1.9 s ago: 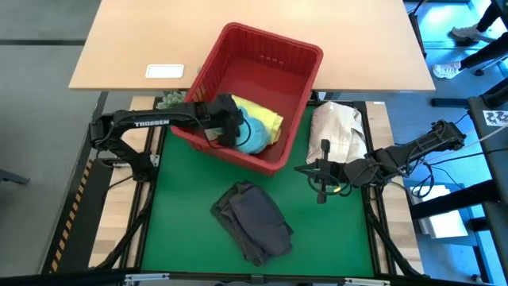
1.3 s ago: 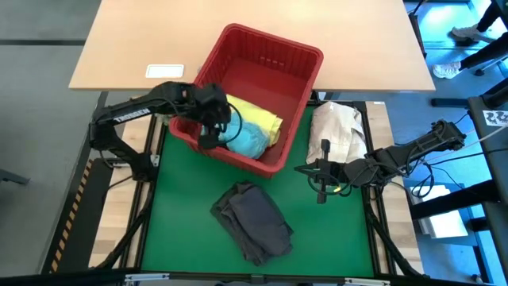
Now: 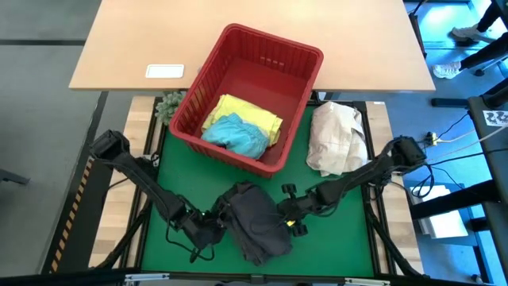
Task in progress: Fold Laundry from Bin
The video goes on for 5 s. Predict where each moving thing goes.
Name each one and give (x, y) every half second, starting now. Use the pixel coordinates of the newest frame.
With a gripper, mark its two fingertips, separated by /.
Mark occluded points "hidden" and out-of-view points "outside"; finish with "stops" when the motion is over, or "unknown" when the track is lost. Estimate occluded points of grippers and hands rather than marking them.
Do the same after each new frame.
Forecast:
dark gray garment: (256, 222) (253, 221) (251, 219) (249, 218) (249, 218) (249, 218) (248, 218) (246, 219) (245, 218) (240, 198) (232, 153)
robot's left gripper: (233, 220)/(227, 228) (232, 220)/(227, 227) (235, 213)/(231, 220) (229, 208)/(224, 215) (228, 207)/(224, 215) (228, 207)/(225, 215) (228, 206)/(225, 214) (229, 205)/(225, 213) (230, 205)/(227, 213) (217, 200)/(215, 208) (205, 200)/(204, 209)
robot's right gripper: (281, 216)/(280, 213) (273, 219)/(272, 216) (266, 222)/(265, 219) (271, 223)/(266, 214) (276, 213)/(268, 195) (270, 216)/(262, 199) (261, 220)/(251, 209) (255, 223)/(248, 215) (250, 218)/(249, 216) (239, 211)/(239, 211) (229, 186)/(229, 186)

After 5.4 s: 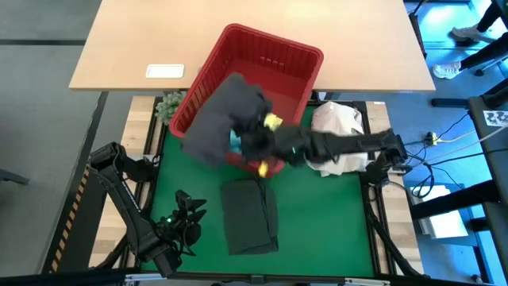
light blue garment: (236, 135) (236, 136) (235, 137) (229, 144) (229, 144) (229, 144) (229, 143) (229, 140) stops
dark gray garment: (225, 117) (235, 101) (238, 125) (233, 142) (236, 145) (239, 145) stops
robot's left gripper: (206, 201)/(206, 210) (213, 182)/(215, 189) (210, 169)/(213, 177) (208, 168)/(211, 176) (208, 167)/(211, 175) (208, 167)/(211, 175) (196, 152)/(200, 158) (189, 147)/(192, 152) (192, 150)/(195, 155) (215, 200)/(215, 206) (225, 219)/(222, 225)
robot's right gripper: (229, 120)/(229, 119) (245, 89)/(246, 89) (240, 124)/(240, 123) (239, 152)/(239, 146) (240, 165)/(238, 157) (239, 139)/(239, 132) (229, 150)/(229, 150) (230, 154)/(230, 153) (232, 135)/(232, 134) (252, 180)/(252, 180) (266, 217)/(266, 216)

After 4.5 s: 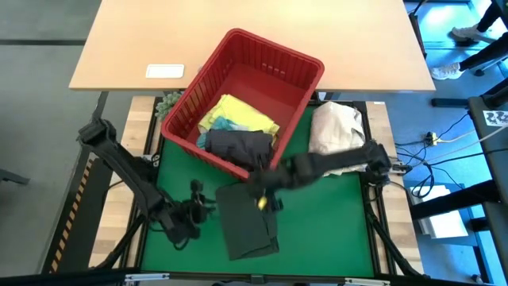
dark green garment: (248, 221) (248, 221) (248, 221) (250, 221) (257, 218) (250, 209) (243, 200) (236, 191) (233, 143) (230, 95) (225, 102)
robot's left gripper: (215, 200)/(215, 206) (225, 219)/(222, 225) (227, 219)/(219, 227) (236, 220)/(227, 223) (252, 212)/(244, 218) (251, 215)/(250, 216) (240, 214)/(239, 216) (223, 188)/(222, 191) (214, 116)/(214, 119) (219, 82)/(220, 86) (222, 91)/(223, 94)
robot's right gripper: (252, 180)/(252, 180) (266, 217)/(266, 216) (276, 210)/(276, 210) (272, 207)/(272, 206) (267, 208)/(267, 208) (265, 214)/(265, 214) (271, 202)/(271, 202) (272, 177)/(272, 176) (275, 161)/(275, 161) (260, 158)/(260, 158) (240, 115)/(240, 115)

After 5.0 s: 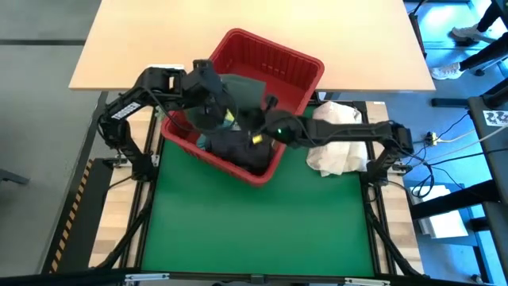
red plastic bin: (245, 105) (245, 105) (245, 105) (245, 105) (245, 105) (245, 105) (245, 105) (245, 105) (245, 105) (245, 93) (246, 83)
yellow garment: (238, 120) (238, 120) (238, 120) (238, 120) (238, 120) (238, 120) (238, 120) (238, 120) (238, 120) (240, 109) (243, 99)
dark green garment: (225, 102) (224, 110) (231, 123) (237, 136) (241, 143) (239, 142) (237, 142) (237, 141) (238, 140) (244, 128) (250, 116)
robot's left gripper: (222, 91)/(223, 94) (222, 98)/(221, 101) (228, 120)/(227, 123) (233, 148)/(229, 155) (228, 146)/(223, 156) (224, 136)/(222, 144) (225, 137)/(225, 141) (217, 109)/(217, 114) (209, 155)/(208, 158) (203, 166)/(203, 166) (226, 139)/(226, 139)
robot's right gripper: (240, 115)/(240, 115) (250, 109)/(250, 109) (263, 127)/(263, 126) (275, 122)/(275, 122) (270, 127)/(270, 127) (255, 145)/(255, 145) (253, 148)/(253, 148) (257, 134)/(257, 134) (244, 183)/(244, 183) (246, 174)/(246, 174) (266, 145)/(266, 144)

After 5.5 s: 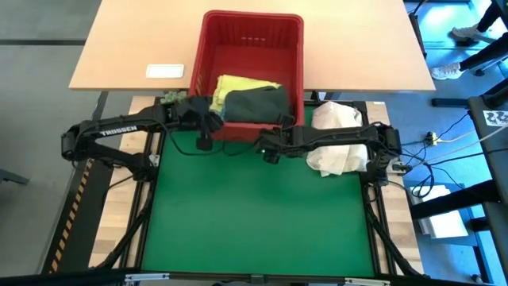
light blue garment: (246, 108) (246, 98) stops
dark green garment: (256, 105) (256, 92) stops
robot's left gripper: (224, 125)/(224, 125) (221, 106)/(221, 106) (223, 115)/(223, 116) (212, 148)/(212, 148) (208, 175)/(208, 175) (195, 175)/(195, 175) (183, 175)/(183, 175) (191, 185)/(191, 185) stops
robot's right gripper: (273, 131)/(273, 131) (274, 115)/(274, 114) (270, 130)/(270, 130) (269, 154)/(270, 153) (291, 170)/(291, 170) (309, 165)/(309, 164) (328, 167)/(328, 166) (320, 171)/(320, 170) stops

